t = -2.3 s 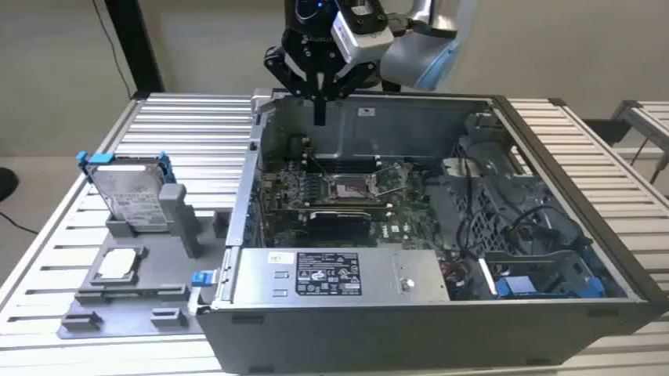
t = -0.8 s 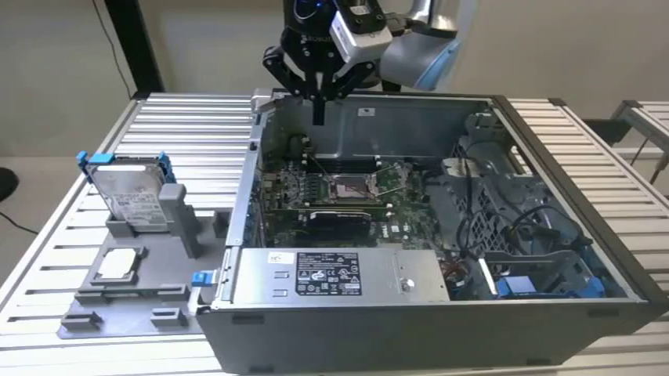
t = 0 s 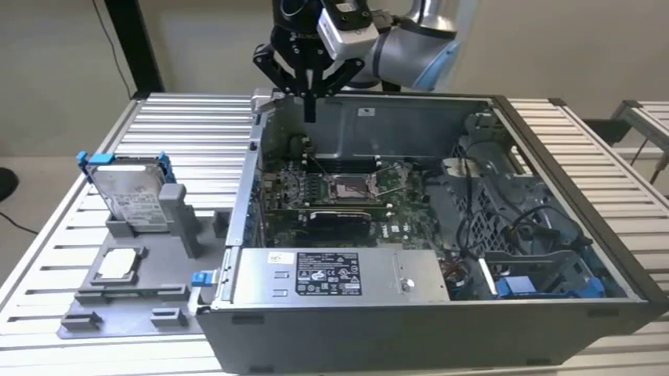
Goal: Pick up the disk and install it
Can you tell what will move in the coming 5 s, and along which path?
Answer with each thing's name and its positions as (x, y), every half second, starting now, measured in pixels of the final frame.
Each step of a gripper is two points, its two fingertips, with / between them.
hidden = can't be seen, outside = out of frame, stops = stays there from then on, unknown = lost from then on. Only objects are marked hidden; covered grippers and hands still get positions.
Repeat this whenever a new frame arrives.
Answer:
black robot gripper: (307, 122)/(313, 122) (298, 121)/(304, 121) (290, 120)/(296, 120) (282, 119)/(288, 119) (272, 119)/(278, 119) (261, 118)/(268, 118) (250, 118)/(257, 118) (238, 118)/(244, 118) (225, 118)/(231, 118) (213, 118)/(219, 118) (201, 119)/(207, 119)

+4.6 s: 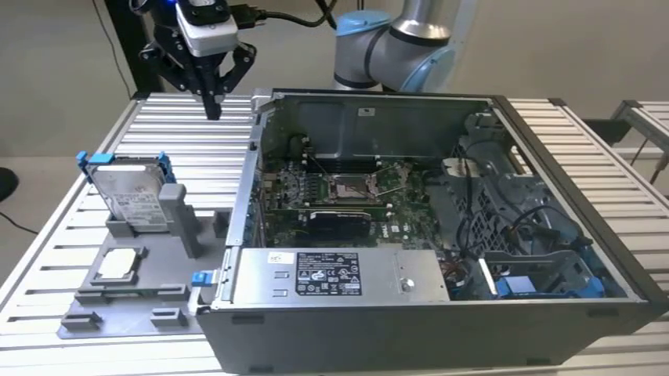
black robot gripper: (210, 118)/(216, 118) (199, 119)/(205, 119) (187, 119)/(193, 119) (174, 119)/(180, 119) (162, 120)/(168, 120) (149, 121)/(155, 121) (137, 121)/(144, 121) (119, 123)/(127, 123) (105, 125)/(113, 125) (96, 128)/(103, 128) (88, 131)/(95, 131)

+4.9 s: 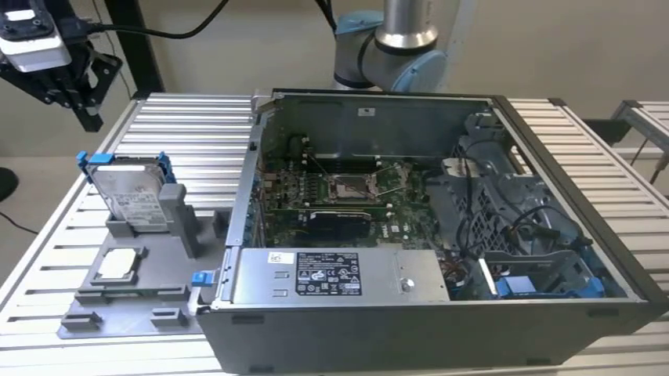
black robot gripper: (89, 131)/(96, 131) (84, 133)/(91, 133) (78, 136)/(86, 136) stops

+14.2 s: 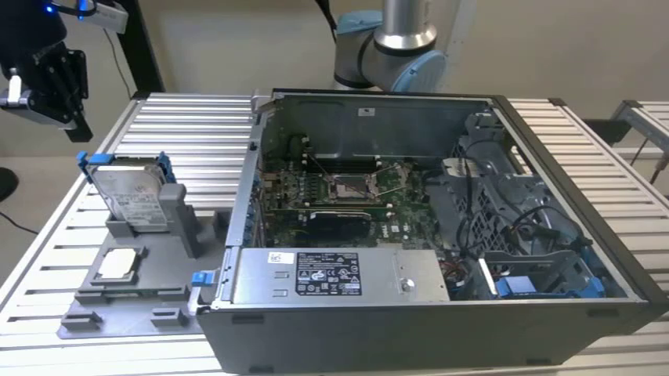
black robot gripper: (79, 141)/(85, 137) (78, 144)/(86, 135) (77, 146)/(88, 133) (75, 149)/(89, 131) (74, 151)/(91, 128) (77, 157)/(94, 134) (83, 162)/(99, 138) (87, 167)/(103, 143) (92, 172)/(107, 147) (95, 177)/(109, 152) (98, 181)/(111, 158)

